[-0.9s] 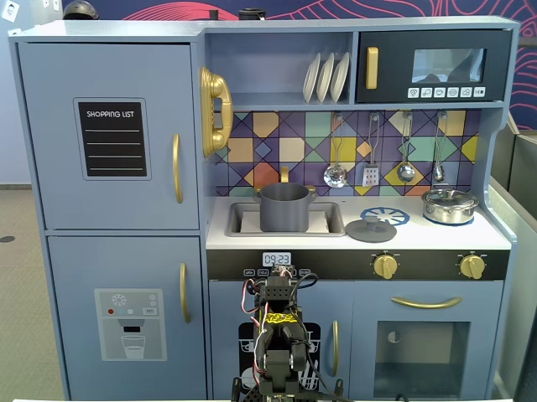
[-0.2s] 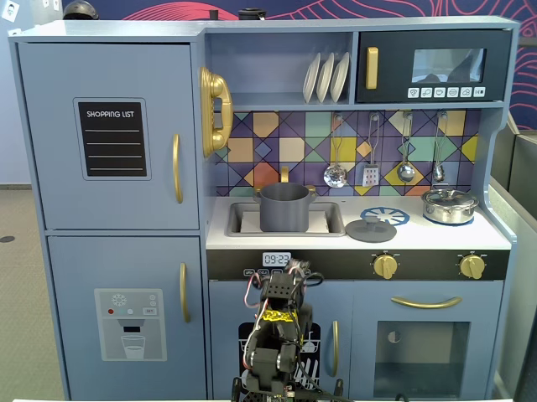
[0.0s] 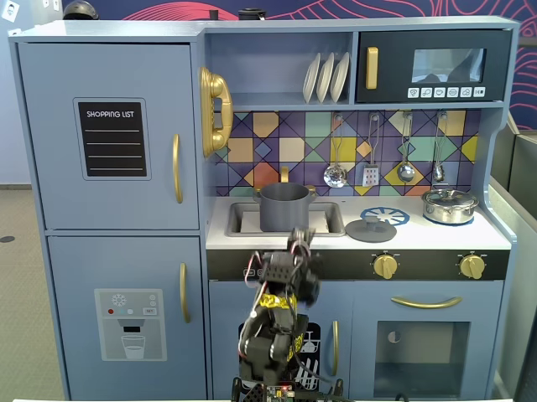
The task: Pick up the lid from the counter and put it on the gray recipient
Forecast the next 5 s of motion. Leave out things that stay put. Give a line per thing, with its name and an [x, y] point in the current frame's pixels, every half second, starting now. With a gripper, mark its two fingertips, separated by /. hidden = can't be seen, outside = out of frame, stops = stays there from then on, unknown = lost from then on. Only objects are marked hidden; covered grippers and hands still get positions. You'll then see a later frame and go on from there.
gray round lid: [371, 229] [371, 229] [371, 229] [371, 229] [371, 229] [371, 229] [371, 229] [375, 229] [357, 194] [319, 177] [296, 181]
black robot gripper: [306, 259]/[312, 260] [334, 239]/[346, 242] [355, 237]/[368, 239] [364, 228]/[379, 230] [367, 223]/[384, 226] [369, 221]/[387, 224] [368, 220]/[387, 223] [370, 220]/[380, 222] [354, 184]/[363, 186] [314, 169]/[323, 171] [291, 173]/[300, 173]

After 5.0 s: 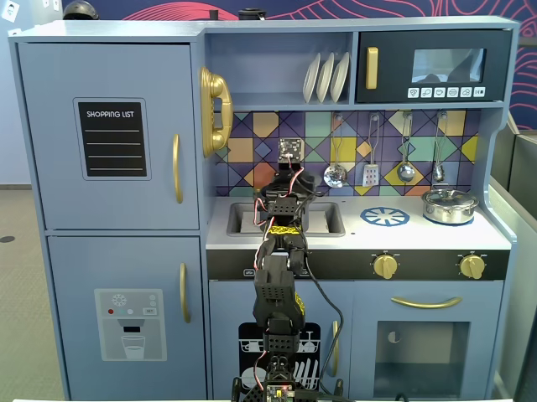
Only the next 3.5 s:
gray round lid: [296, 181] [287, 186] [285, 189] stops
black robot gripper: [291, 173]/[300, 173] [282, 177]/[291, 177] [280, 181]/[290, 181] [279, 183]/[296, 183] [276, 185]/[295, 185] [278, 219]/[293, 219] [281, 254]/[290, 254] [283, 281]/[288, 281]

